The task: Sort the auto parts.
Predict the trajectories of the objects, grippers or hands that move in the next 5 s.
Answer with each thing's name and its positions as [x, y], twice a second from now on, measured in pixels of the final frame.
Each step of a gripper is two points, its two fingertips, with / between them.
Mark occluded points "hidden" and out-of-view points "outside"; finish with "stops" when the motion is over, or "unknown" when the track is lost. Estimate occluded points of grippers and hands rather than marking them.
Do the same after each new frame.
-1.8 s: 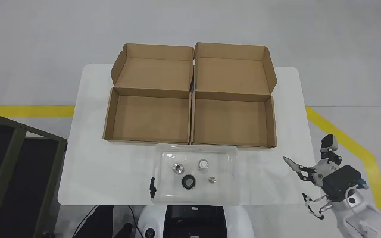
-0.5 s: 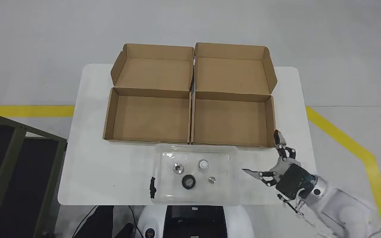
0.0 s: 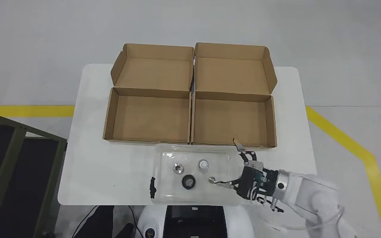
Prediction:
white plastic bottle: [204, 165] [204, 165] [204, 165] [204, 165] [204, 165] [206, 163] [212, 151] [218, 138] [217, 134] [215, 131] [212, 128]
robot's right gripper: [216, 185]/[231, 140] [201, 192]/[208, 147] [201, 190]/[207, 148] [198, 181]/[202, 155] [198, 172]/[200, 159] [199, 170]/[202, 156] [203, 157]/[209, 141] [223, 139]/[231, 118] [242, 139]/[252, 111] [215, 137]/[222, 118] [208, 133]/[213, 120]

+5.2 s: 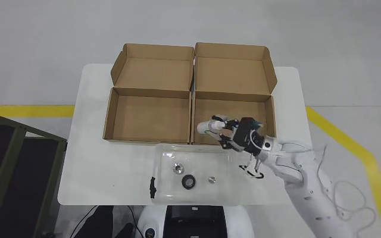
white plastic bottle: [210, 126] [212, 120] stops
robot's right gripper: [206, 131]/[212, 119] [206, 122]/[212, 112] [206, 119]/[213, 110] [205, 122]/[213, 110] [203, 133]/[224, 100] [203, 171]/[217, 128] [205, 195]/[214, 151] [209, 199]/[216, 157] [209, 193]/[213, 164] [212, 189]/[214, 168] [210, 188]/[212, 168]

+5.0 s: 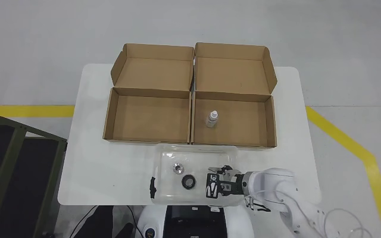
small metal fitting with beige base: hidden hidden [204, 180] [201, 169] [195, 151] [211, 138] [227, 125] stops
robot's right gripper: [210, 188]/[212, 168] [209, 186]/[211, 172] [206, 183]/[207, 176] [194, 178]/[195, 169] [194, 155]/[198, 145] [228, 125]/[233, 113] [234, 126]/[239, 114] [223, 128]/[228, 120] [232, 126]/[236, 120] [231, 127]/[234, 122] [227, 122]/[230, 117]

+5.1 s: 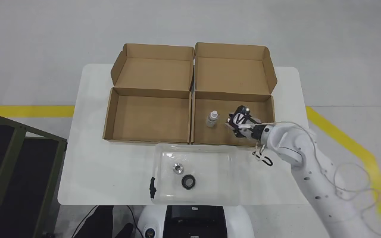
black cylindrical sleeve: [189, 181] [189, 181] [189, 181] [189, 181] [189, 181] [189, 181] [188, 181] [188, 181] [188, 179] [188, 175] [190, 165]
robot's right gripper: [226, 122]/[229, 118] [224, 123]/[227, 118] [221, 127]/[228, 115] [221, 129]/[231, 112] [206, 165]/[214, 135] [191, 192]/[193, 160] [189, 198]/[191, 164] [187, 194]/[188, 164] [185, 187]/[186, 169] [185, 186]/[186, 167] [183, 179]/[186, 159]

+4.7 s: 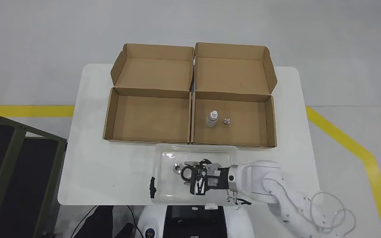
black cylindrical sleeve: [188, 174] [191, 159] [193, 144] [202, 126] [210, 115] [201, 125] [189, 136] [177, 134] [166, 128] [162, 123] [162, 122]
robot's right gripper: [185, 182]/[187, 164] [180, 179]/[183, 156] [180, 169]/[185, 140] [197, 136]/[207, 102] [205, 128]/[216, 94] [195, 140]/[202, 111] [185, 151]/[190, 127] [174, 145]/[179, 125] [161, 137]/[165, 119] [155, 130]/[159, 113] [154, 127]/[159, 111]

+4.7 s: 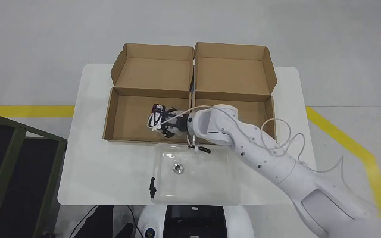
robot's right gripper: [153, 130]/[157, 113] [156, 126]/[160, 111] [157, 127]/[161, 113] [155, 136]/[165, 104] [150, 155]/[157, 111] [164, 192]/[167, 144] [174, 199]/[176, 155] [176, 191]/[180, 151] [178, 189]/[182, 151] [175, 179]/[177, 158] [172, 177]/[173, 165]

